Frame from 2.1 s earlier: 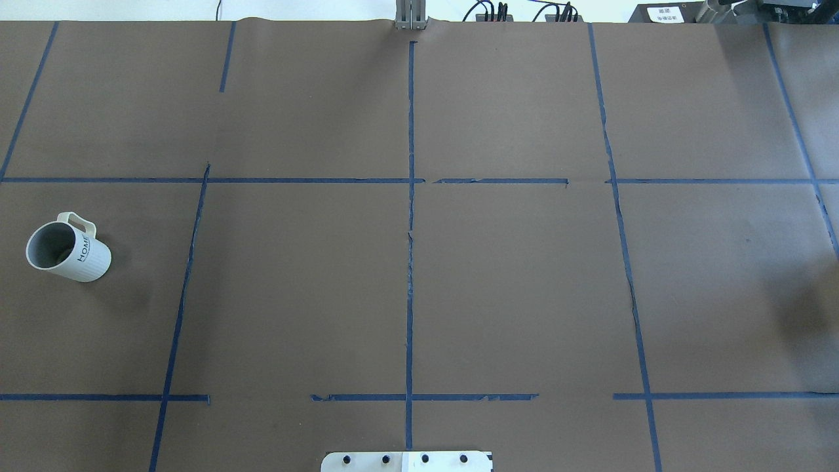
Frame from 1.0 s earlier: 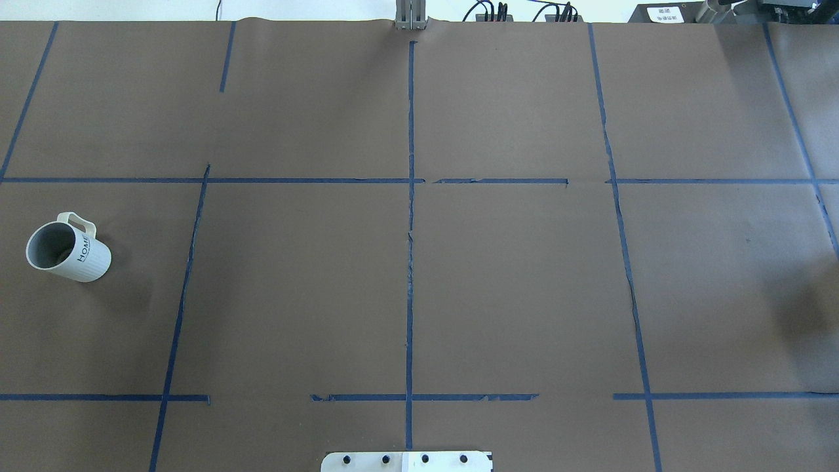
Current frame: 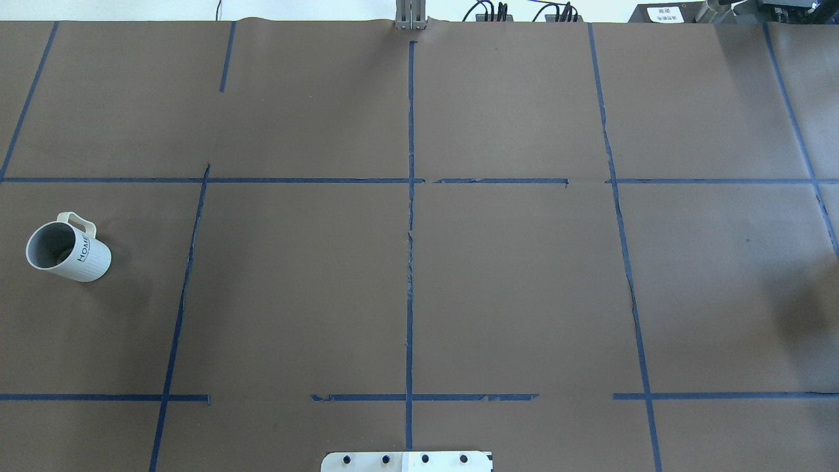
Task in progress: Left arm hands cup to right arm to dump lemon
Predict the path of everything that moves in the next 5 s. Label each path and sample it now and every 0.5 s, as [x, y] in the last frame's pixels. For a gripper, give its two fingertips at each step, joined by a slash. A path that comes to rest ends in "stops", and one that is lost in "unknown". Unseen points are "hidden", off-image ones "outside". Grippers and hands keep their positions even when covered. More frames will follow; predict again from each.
white mug: [69, 249] [69, 249] [69, 249] [70, 248] [71, 244] [79, 222] [137, 186] [203, 168] [269, 171] [313, 174] [342, 179]
robot's left gripper: outside outside/[34, 235] [3, 243]/[54, 243] [30, 248]/[51, 248] [42, 249]/[44, 249] [49, 222]/[51, 221] [102, 187]/[103, 186] [170, 180]/[172, 179] [241, 182]/[243, 180] [292, 187]/[294, 186] [314, 192]/[316, 190]
robot's right gripper: outside outside outside outside outside outside outside [747, 189]/[773, 154] [636, 166]/[658, 125] [520, 184]/[543, 138] [422, 221]/[455, 177]

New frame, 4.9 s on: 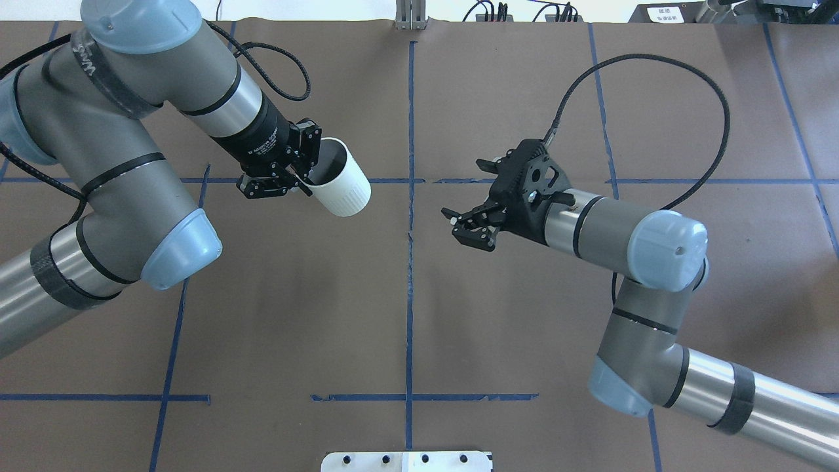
white mug: [337, 177] [357, 185] [376, 197] [392, 209] [403, 212] [413, 207] [411, 209] [418, 194] [498, 178] [598, 161] [671, 149]
robot's left gripper: [309, 191]/[311, 189] [329, 200]/[331, 198] [351, 213]/[352, 212] [369, 230]/[371, 228] [381, 233]/[383, 231] [366, 242]/[385, 223] [306, 230]/[356, 185] [233, 232]/[287, 206] [133, 218]/[190, 215] [58, 206]/[113, 214] [56, 207]/[111, 214]
robot's right gripper: [442, 210]/[473, 166] [392, 242]/[426, 195] [384, 245]/[418, 198] [383, 244]/[417, 198] [384, 243]/[418, 197] [387, 234]/[419, 193] [390, 237]/[422, 196] [396, 225]/[428, 186] [446, 186]/[484, 164] [572, 162]/[612, 148] [706, 190]/[745, 175]

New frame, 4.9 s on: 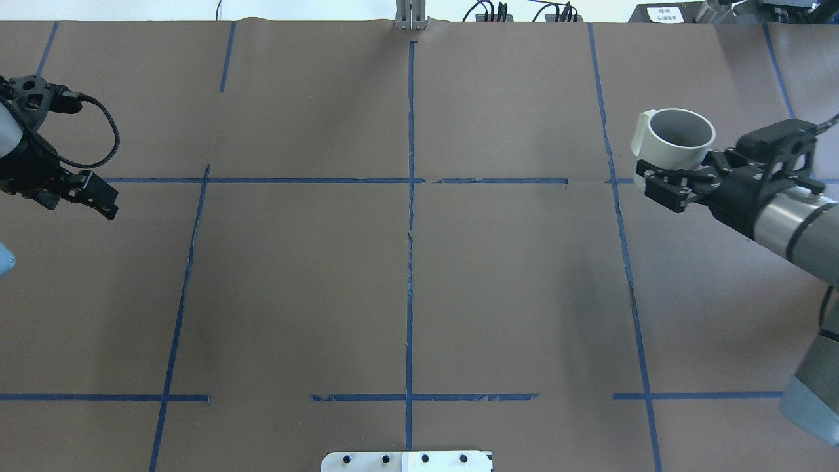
robot's right gripper: [672, 177]/[713, 163] [781, 223]/[815, 209] outside outside outside outside outside outside outside outside outside

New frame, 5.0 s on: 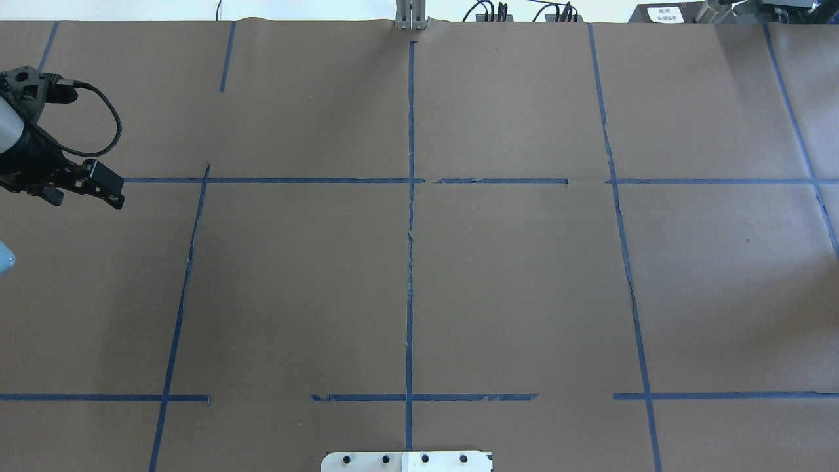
white mug: hidden hidden hidden hidden hidden hidden [789, 125] [655, 130] [531, 140] [450, 148] [405, 167]
robot's left gripper: [62, 201]/[119, 204] [62, 201]/[119, 204] [62, 202]/[119, 205] [62, 203]/[119, 206] [62, 203]/[119, 206] [64, 202]/[121, 205] [100, 197]/[155, 201] [147, 201]/[202, 204] [176, 198]/[233, 189] [243, 194]/[298, 171] [290, 189]/[343, 159]
robot's right gripper: outside outside outside outside outside outside [764, 147]/[789, 132] [638, 151]/[666, 126] [500, 160]/[534, 135] [410, 172]/[449, 148] [374, 187]/[415, 164]

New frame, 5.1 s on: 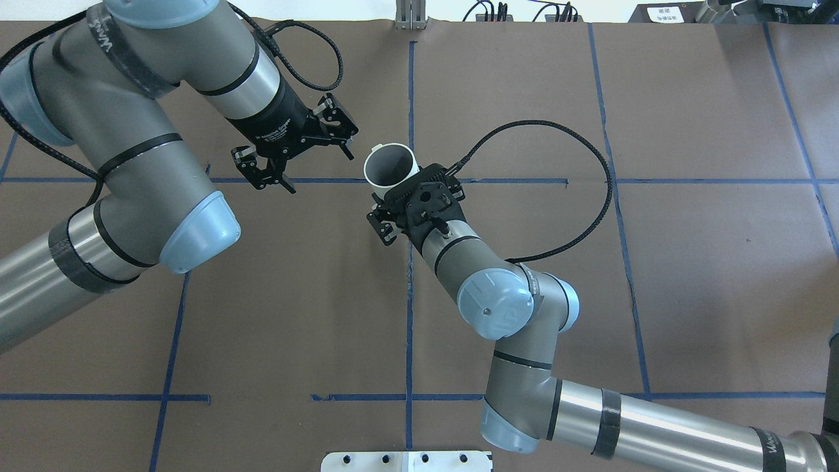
white mug: [393, 173] [384, 184] [375, 195] [371, 201] [370, 203] [369, 205] [368, 205] [367, 204] [366, 202] [318, 155] [244, 135]
robot's left gripper: [295, 188]/[347, 157] [303, 199]/[355, 170] [312, 215]/[361, 188] [324, 215]/[353, 200] [335, 216]/[349, 209] [341, 214]/[343, 213] [341, 214]/[343, 213] [343, 213]/[345, 212] [339, 210]/[341, 209] [305, 157]/[307, 156] [211, 129]/[213, 129]
robot's right gripper: [371, 195]/[412, 171] [358, 214]/[400, 190] [349, 218]/[392, 194] [344, 220]/[387, 195] [342, 222]/[385, 197] [345, 226]/[391, 199] [346, 229]/[392, 201] [345, 230]/[392, 202] [346, 230]/[392, 202] [347, 233]/[393, 205] [349, 226]/[395, 198]

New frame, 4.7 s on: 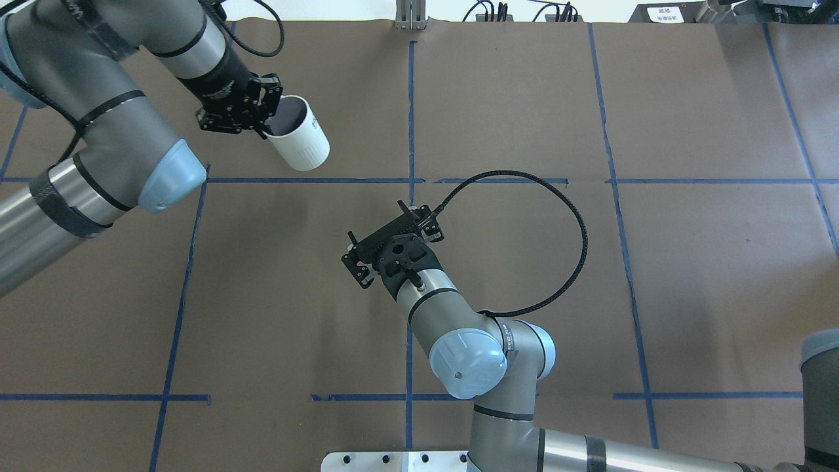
white mug: [295, 132] [204, 137] [120, 159] [77, 191] [47, 213] [63, 219] [79, 229] stops
robot's left gripper: [269, 136]/[270, 135] [162, 124]/[164, 124] [79, 154]/[81, 154] [27, 198]/[29, 198] [7, 209]/[9, 208] [29, 216]/[31, 216] [45, 225]/[47, 225] [39, 227]/[52, 226] outside/[36, 223] outside outside
robot's right gripper: [347, 233]/[393, 205] [357, 211]/[404, 184] [401, 162]/[447, 143] [510, 115]/[557, 100] [641, 96]/[685, 81] [731, 105]/[773, 86] [766, 132]/[807, 114] [776, 141]/[818, 123] [828, 151]/outside outside outside

